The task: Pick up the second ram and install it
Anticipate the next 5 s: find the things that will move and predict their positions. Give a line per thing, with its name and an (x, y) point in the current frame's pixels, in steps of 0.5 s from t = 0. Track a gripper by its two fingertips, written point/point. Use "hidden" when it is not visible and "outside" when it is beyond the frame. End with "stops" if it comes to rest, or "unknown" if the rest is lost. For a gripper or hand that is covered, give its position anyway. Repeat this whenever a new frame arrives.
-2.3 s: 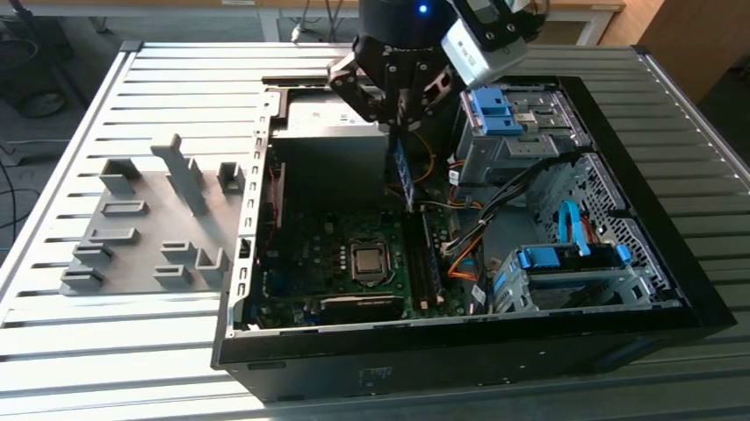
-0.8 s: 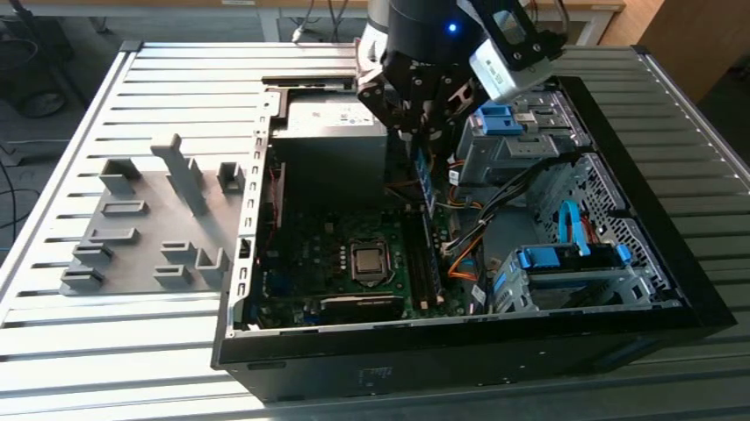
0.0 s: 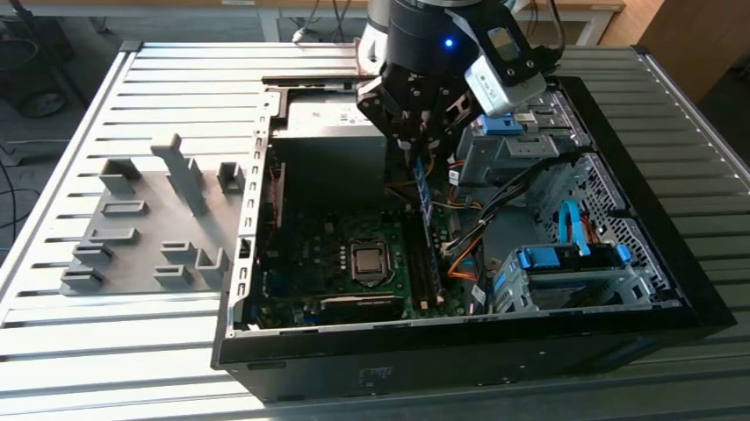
blue RAM stick: (423, 192) (423, 192) (423, 192) (423, 194) (422, 199) (423, 202) (423, 206) (424, 210) (425, 213) stops
gripper: (416, 164)/(412, 164) (416, 164)/(412, 164) (415, 164)/(412, 164) (415, 165)/(411, 166) (415, 171)/(411, 171) (417, 174)/(413, 174) (417, 178)/(413, 178) (417, 183)/(414, 183) (419, 187)/(416, 187) (421, 190)/(417, 190) (421, 193)/(417, 193)

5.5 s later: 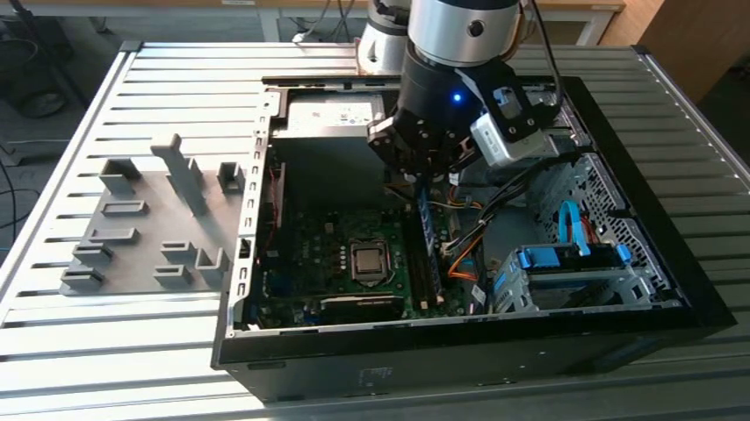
blue RAM stick: (427, 221) (426, 226) (425, 230) (424, 232) (425, 233) (425, 235) (425, 236) (425, 239) (425, 242) stops
gripper: (420, 194)/(417, 194) (419, 197)/(416, 197) (418, 202)/(415, 202) (418, 205)/(414, 205) (418, 206)/(415, 206) (420, 207)/(416, 208) (420, 210)/(416, 210) (420, 214)/(416, 214) (420, 217)/(416, 217) (419, 222)/(416, 222) (419, 225)/(415, 225)

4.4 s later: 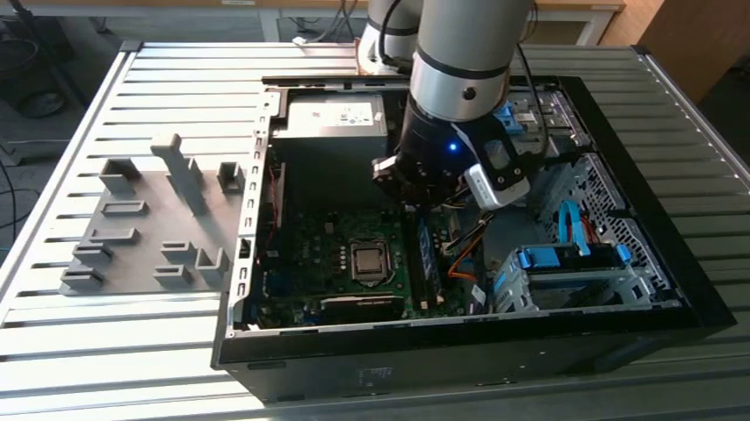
gripper: (419, 221)/(416, 221) (419, 224)/(415, 224) (418, 226)/(415, 226) (418, 229)/(415, 229) (418, 231)/(415, 231) (418, 231)/(415, 231) (418, 231)/(415, 232) (418, 233)/(414, 233) (417, 235)/(414, 235) stops

